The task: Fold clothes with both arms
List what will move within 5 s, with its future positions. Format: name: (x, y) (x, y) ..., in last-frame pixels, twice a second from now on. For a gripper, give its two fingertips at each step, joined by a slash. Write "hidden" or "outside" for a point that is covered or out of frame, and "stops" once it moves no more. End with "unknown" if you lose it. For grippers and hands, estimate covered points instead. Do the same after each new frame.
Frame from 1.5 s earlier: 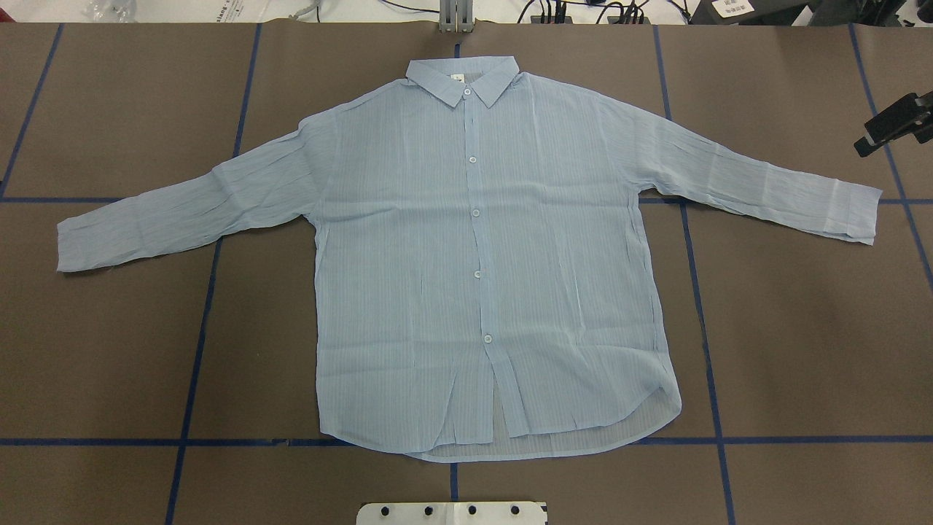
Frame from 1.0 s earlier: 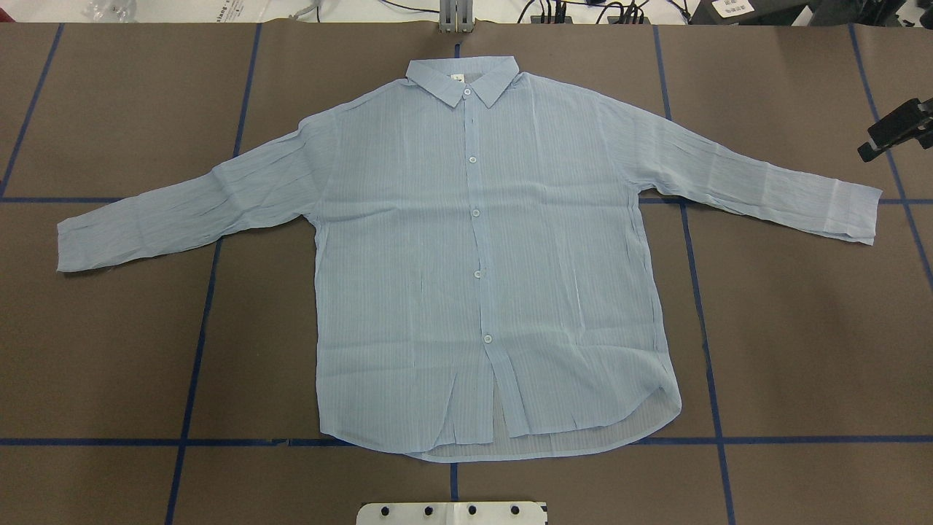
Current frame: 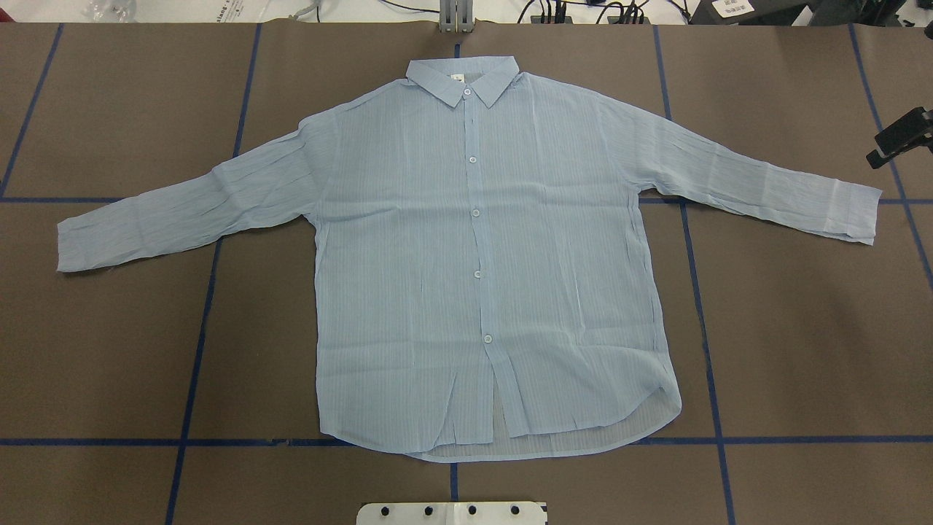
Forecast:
robot's right gripper: (874, 164)/(930, 152) (899, 187)/outside (901, 185)/outside (887, 176)/outside (866, 191)/(915, 180) (861, 198)/(900, 186) (871, 200)/(890, 194) (867, 179)/(867, 179) (817, 154)/(817, 154) (654, 163)/(654, 163) (477, 144)/(477, 144)

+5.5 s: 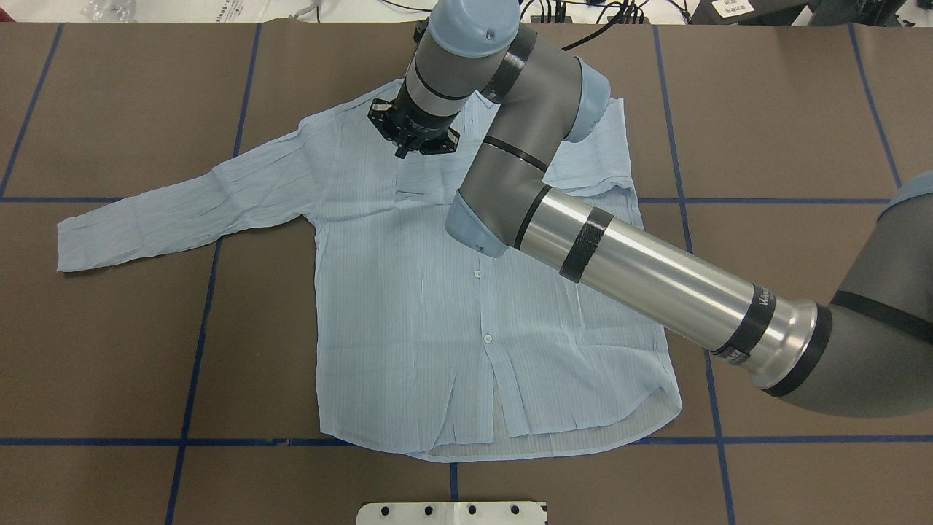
robot's left gripper: outside outside outside/(30, 185) outside/(46, 188) (17, 210)/(60, 210) (44, 226)/(82, 226) (57, 235)/(83, 236) (59, 238)/(79, 239) (77, 232)/(77, 232) (136, 198)/(136, 198) (308, 173)/(308, 173)
robot's right gripper: (400, 152)/(400, 152) (382, 156)/(386, 157) (347, 152)/(386, 172) (405, 137)/(457, 164) (471, 151)/(521, 176) (486, 158)/(536, 183) (489, 161)/(539, 185) (489, 162)/(539, 187) (494, 164)/(544, 188) (534, 169)/(584, 192) (630, 173)/(681, 188)

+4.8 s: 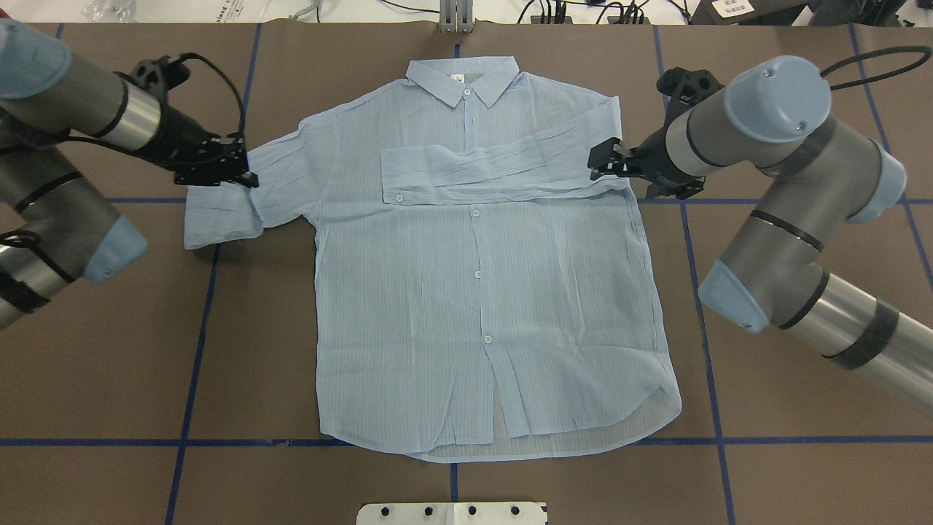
light blue button-up shirt: (466, 262) (474, 265) (481, 267) stops
robot's left gripper: (253, 183)/(253, 183) (412, 138)/(412, 138) (498, 123)/(498, 123) (536, 126)/(539, 124) (534, 135)/(566, 107) (502, 163)/(538, 131) (441, 189)/(476, 160) (436, 187)/(470, 158) (435, 187)/(469, 157) (435, 186)/(469, 157) (417, 197)/(451, 167)
robot's right gripper: (594, 174)/(645, 192) (706, 171)/(759, 180) (747, 176)/(801, 181) (763, 181)/(817, 184) (764, 182)/(818, 186) (683, 223)/(735, 236) (631, 327)/(680, 355) (653, 367)/(692, 392) (653, 377)/(688, 399) (667, 399)/(667, 399) (681, 412)/(681, 412)

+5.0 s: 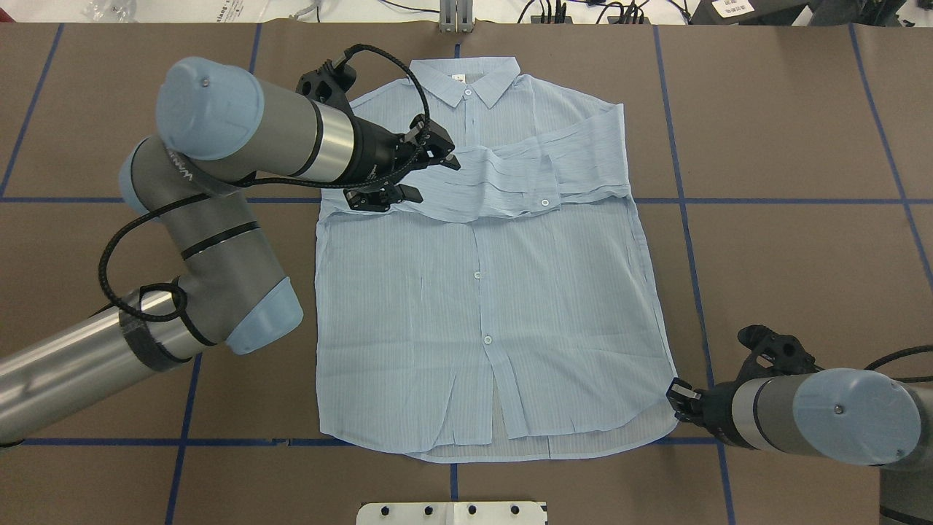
light blue button-up shirt: (485, 270) (487, 270) (487, 270) (487, 270) (487, 270) (487, 270) (487, 270) (487, 266) (482, 224) (479, 193) (477, 176)
robot's left gripper: (419, 195)/(453, 165) (371, 289)/(407, 264) (325, 390)/(363, 369) (312, 423)/(346, 405) (313, 429)/(342, 414) (317, 430)/(335, 421) (329, 427)/(329, 427) (322, 405)/(322, 405) (286, 277)/(286, 277) (279, 187)/(279, 187) (297, 132)/(297, 132)
robot's right gripper: (679, 412)/(679, 412) (687, 415)/(687, 415) (685, 415)/(685, 415) (684, 414)/(684, 414) (683, 412)/(683, 412) (683, 411)/(683, 411) (684, 409)/(684, 409) (689, 383)/(689, 383) (690, 299)/(690, 299) (701, 211)/(701, 211) (654, 145)/(654, 145)

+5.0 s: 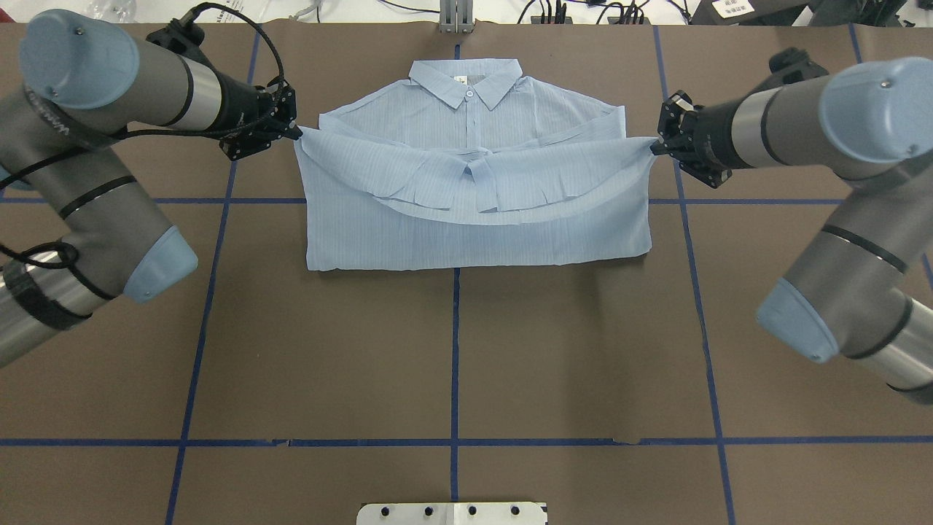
robot's left gripper: (296, 134)/(296, 134) (311, 116)/(311, 115) (316, 102)/(316, 102) (314, 103)/(314, 103) (312, 106)/(313, 105) (299, 109)/(318, 91) (296, 108)/(317, 89) (291, 111)/(312, 93) stops
robot's right gripper: (657, 148)/(657, 148) (632, 119)/(632, 119) (624, 104)/(624, 104) (618, 98)/(618, 98) (618, 100)/(621, 103) (610, 96)/(623, 111) (626, 172)/(645, 192) (631, 212)/(653, 234) (630, 219)/(650, 239) (635, 228)/(636, 228) (654, 247)/(654, 248)

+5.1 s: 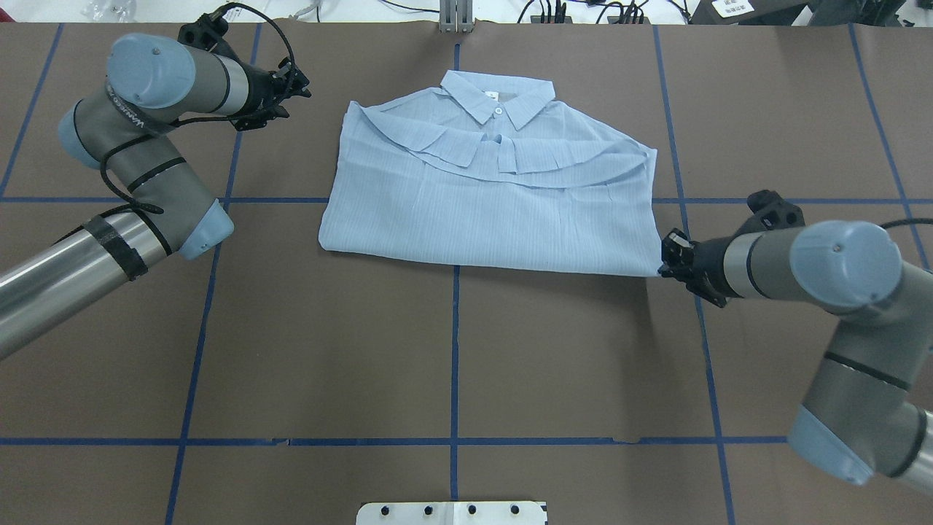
light blue button-up shirt: (493, 184) (559, 277) (589, 356) (595, 372) (595, 372) (595, 372) (595, 372) (595, 372) (595, 371) (553, 346) (497, 301)
robot's left gripper: (286, 112)/(306, 93) (287, 117)/(307, 97) (302, 144)/(322, 122) (351, 234)/(374, 209) (376, 304)/(402, 278) (389, 326)/(413, 302) (399, 323)/(418, 304) (403, 320)/(418, 306) (406, 313)/(410, 310) (386, 261)/(386, 261) (367, 154)/(367, 154)
robot's right gripper: (663, 271)/(663, 271) (686, 439)/(686, 439) outside (643, 459)/(698, 511) (630, 321)/(669, 373) (640, 290)/(675, 342) (646, 271)/(678, 323) (645, 266)/(676, 319) (649, 254)/(680, 307) (651, 241)/(682, 294) (642, 232)/(673, 287)

